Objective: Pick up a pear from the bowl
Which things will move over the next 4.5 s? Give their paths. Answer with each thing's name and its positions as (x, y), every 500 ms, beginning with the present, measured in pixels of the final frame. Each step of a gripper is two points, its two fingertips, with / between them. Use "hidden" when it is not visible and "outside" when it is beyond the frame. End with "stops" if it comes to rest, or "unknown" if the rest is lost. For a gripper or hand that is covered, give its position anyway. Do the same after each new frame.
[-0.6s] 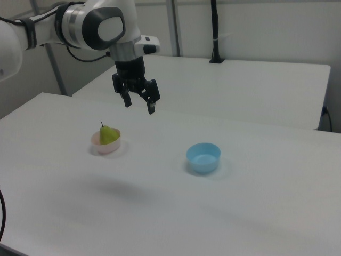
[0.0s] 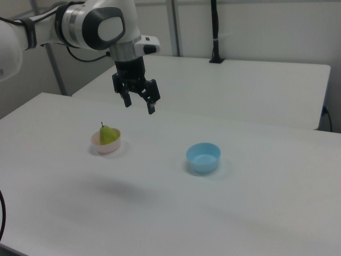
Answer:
green pear: (109, 135) (109, 135) (109, 135) (109, 135) (108, 135) (108, 133) (108, 120) (117, 121) (132, 131) (147, 141)
gripper: (152, 113)/(131, 107) (144, 112)/(122, 107) (113, 110)/(92, 107) (110, 126)/(91, 123) (114, 135)/(97, 132) (114, 137)/(102, 136) (114, 128)/(101, 126) (125, 107)/(112, 105) (155, 120)/(142, 117) (157, 144)/(144, 141)

